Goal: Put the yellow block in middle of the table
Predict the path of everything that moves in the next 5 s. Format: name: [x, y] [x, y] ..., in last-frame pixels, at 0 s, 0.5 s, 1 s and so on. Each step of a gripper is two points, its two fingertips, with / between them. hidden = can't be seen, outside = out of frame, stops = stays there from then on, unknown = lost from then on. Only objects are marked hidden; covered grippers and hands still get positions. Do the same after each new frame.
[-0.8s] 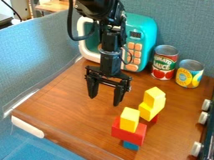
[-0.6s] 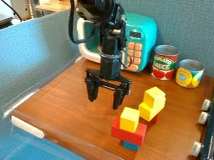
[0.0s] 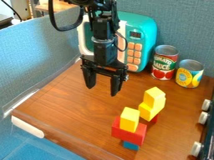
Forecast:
yellow cube: [154, 97] [154, 97] [154, 97] [154, 97] [153, 97] [152, 96] [144, 94] [127, 92] [109, 89] [111, 96] [113, 101]
black robot gripper: [90, 88]/[113, 96] [112, 78]/[134, 88] [124, 80]/[145, 92] [135, 82]/[156, 95] [139, 86]/[157, 98] [141, 91]/[156, 102] [135, 94]/[149, 103] [118, 92]/[132, 99] [101, 90]/[114, 96] [103, 97]/[116, 103] [104, 102]/[117, 109]

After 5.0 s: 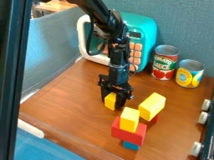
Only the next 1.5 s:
black robot gripper: [104, 102]/[117, 109] [101, 89]/[119, 96] [110, 85]/[130, 95] [111, 82]/[131, 92]

